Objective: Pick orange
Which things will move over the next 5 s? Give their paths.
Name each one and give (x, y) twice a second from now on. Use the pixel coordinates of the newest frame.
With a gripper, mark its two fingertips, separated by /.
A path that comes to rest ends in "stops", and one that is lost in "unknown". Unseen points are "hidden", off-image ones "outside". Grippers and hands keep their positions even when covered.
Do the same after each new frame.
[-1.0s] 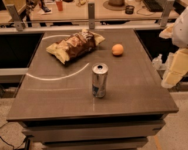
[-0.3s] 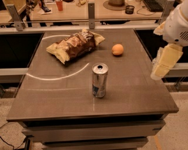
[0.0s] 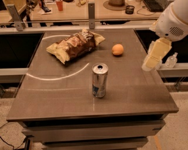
orange: (118, 50) (118, 50) (118, 50) (118, 50) (118, 50) (118, 50) (118, 50) (118, 50) (118, 49) (119, 44) (122, 33)
robot gripper: (145, 69)/(150, 28) (134, 59)/(144, 25) (126, 54)/(137, 28) (122, 55)/(128, 30) (117, 56)/(121, 32) (116, 57)/(119, 35) (114, 59)/(117, 38) (113, 58)/(115, 42) (113, 54)/(113, 46) (114, 50)/(114, 41) (116, 39)/(118, 30)

